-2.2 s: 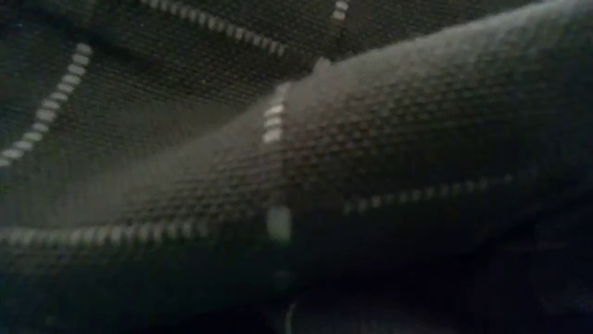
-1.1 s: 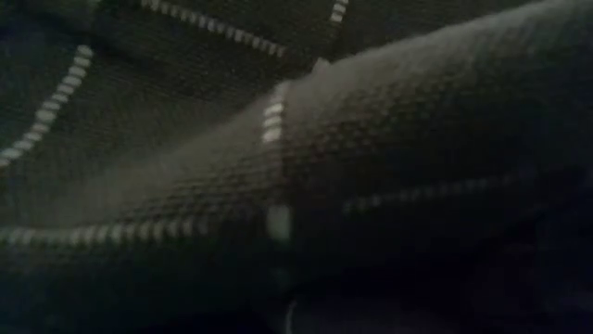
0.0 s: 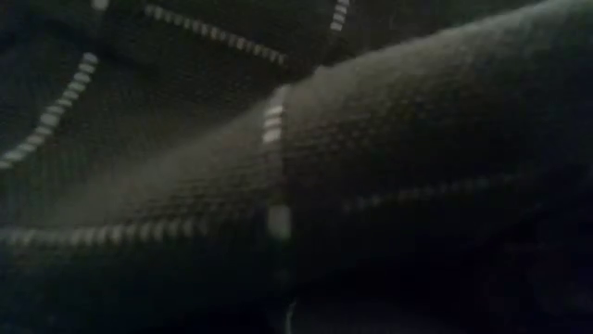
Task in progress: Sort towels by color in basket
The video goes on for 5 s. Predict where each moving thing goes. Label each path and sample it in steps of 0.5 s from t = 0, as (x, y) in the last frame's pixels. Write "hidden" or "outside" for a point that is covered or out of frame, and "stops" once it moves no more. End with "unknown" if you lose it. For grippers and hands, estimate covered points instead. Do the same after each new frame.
dark grey towel with white stitched lines: (291, 161) (291, 161) (307, 173) (302, 167) (302, 167) (302, 167) (302, 167) (297, 166) (289, 163) stops

